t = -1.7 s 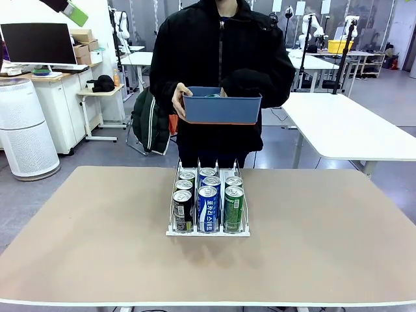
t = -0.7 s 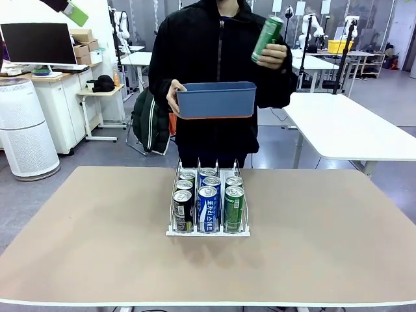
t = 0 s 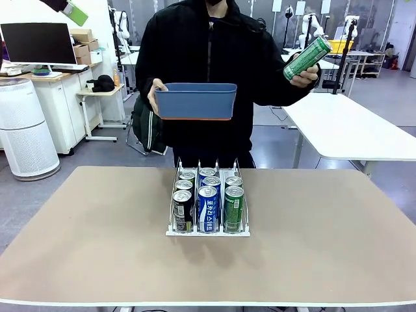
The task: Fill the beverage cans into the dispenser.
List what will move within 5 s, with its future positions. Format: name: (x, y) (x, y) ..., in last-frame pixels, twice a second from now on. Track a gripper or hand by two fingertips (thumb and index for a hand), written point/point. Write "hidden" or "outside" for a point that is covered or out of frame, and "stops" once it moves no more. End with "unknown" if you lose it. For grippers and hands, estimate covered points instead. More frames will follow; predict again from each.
green beverage can: (307, 58) (304, 61) (303, 67) (304, 74) (304, 77) stops
blue plastic bin: (196, 101) (201, 102) (206, 103) (209, 106) stops
hand on the left: (167, 90)/(158, 111) (172, 90)/(163, 112) (176, 91)/(167, 113) (180, 93)/(170, 114) stops
hand on the right: (296, 56)/(307, 70) (292, 59)/(304, 73) (291, 64)/(303, 79) (292, 70)/(304, 86) (292, 72)/(304, 88) stops
robot's right gripper: outside outside outside outside/(398, 1) (360, 23)/(356, 26) (343, 43)/(333, 46) (341, 48)/(328, 52) (337, 54)/(324, 58) (331, 61)/(319, 64) (326, 66)/(315, 69) (320, 69)/(310, 72)

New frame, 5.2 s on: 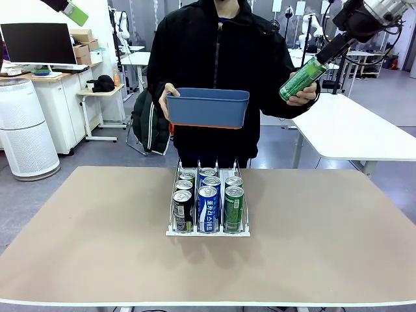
green beverage can: (303, 79) (303, 79) (303, 80) (303, 83) (303, 83) (303, 84) (303, 85) (304, 86) (309, 101) (306, 134) (295, 161)
blue plastic bin: (207, 108) (207, 107) (207, 107) (206, 107) (205, 108) (204, 109) (204, 109) (209, 107) (213, 103) stops
hand on the left: (179, 95)/(168, 116) (178, 95)/(168, 115) (178, 94)/(168, 115) (178, 95)/(167, 115) (177, 95)/(166, 116) (175, 96)/(165, 117) (175, 96)/(165, 117) (178, 94)/(169, 116) (183, 92)/(174, 113) (186, 92)/(178, 112) (186, 91)/(178, 111)
hand on the right: (292, 74)/(304, 90) (292, 74)/(304, 90) (291, 75)/(304, 91) (292, 76)/(306, 93) (291, 71)/(315, 95) (290, 65)/(323, 97) (291, 61)/(330, 99) (298, 58)/(328, 98) (262, 81)/(265, 117) (248, 85)/(254, 113) (247, 86)/(253, 112)
robot's right gripper: (316, 72)/(308, 74) (312, 72)/(307, 74) (309, 74)/(308, 74) (310, 76)/(307, 78) (313, 74)/(307, 77) (312, 75)/(307, 78) (312, 75)/(307, 78) (313, 77)/(308, 80) (316, 84)/(315, 91) (309, 120)/(315, 132) (299, 139)/(307, 151)

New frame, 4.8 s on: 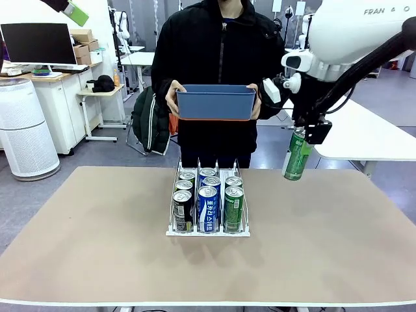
green beverage can: (298, 155) (292, 170) (286, 185) (268, 202) (257, 211) (251, 211) (245, 209) (238, 207) (238, 204) (237, 206) (234, 211)
green beverage can: (233, 209) (233, 209) (233, 209) (233, 209) (233, 209) (233, 207) (232, 205) (232, 203) (230, 198) stops
green beverage can: (233, 198) (233, 198) (233, 198) (233, 198) (233, 198) (233, 196) (233, 194) (233, 192) (232, 188) stops
robot's right gripper: (298, 140)/(306, 152) (302, 134)/(309, 147) (291, 170)/(292, 182) (271, 188)/(265, 202) (258, 201)/(253, 215) (259, 198)/(254, 212) (252, 193)/(247, 208) (243, 194)/(237, 208) (242, 189)/(235, 202) (240, 194)/(233, 207) (237, 199)/(230, 211)

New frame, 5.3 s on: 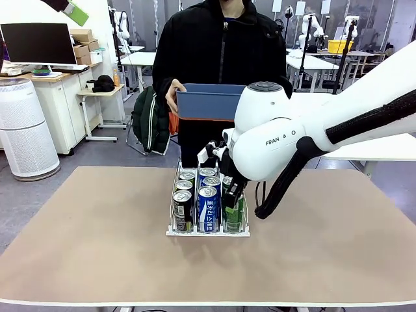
robot's right gripper: (238, 197)/(229, 211) (241, 179)/(226, 196) (245, 164)/(230, 180) (247, 161)/(232, 177) (247, 161)/(232, 177) (268, 108)/(258, 119) (290, 54)/(284, 59) (319, 28)/(316, 30) (348, 18)/(342, 19) (351, 19)/(342, 22) (353, 15)/(344, 18)

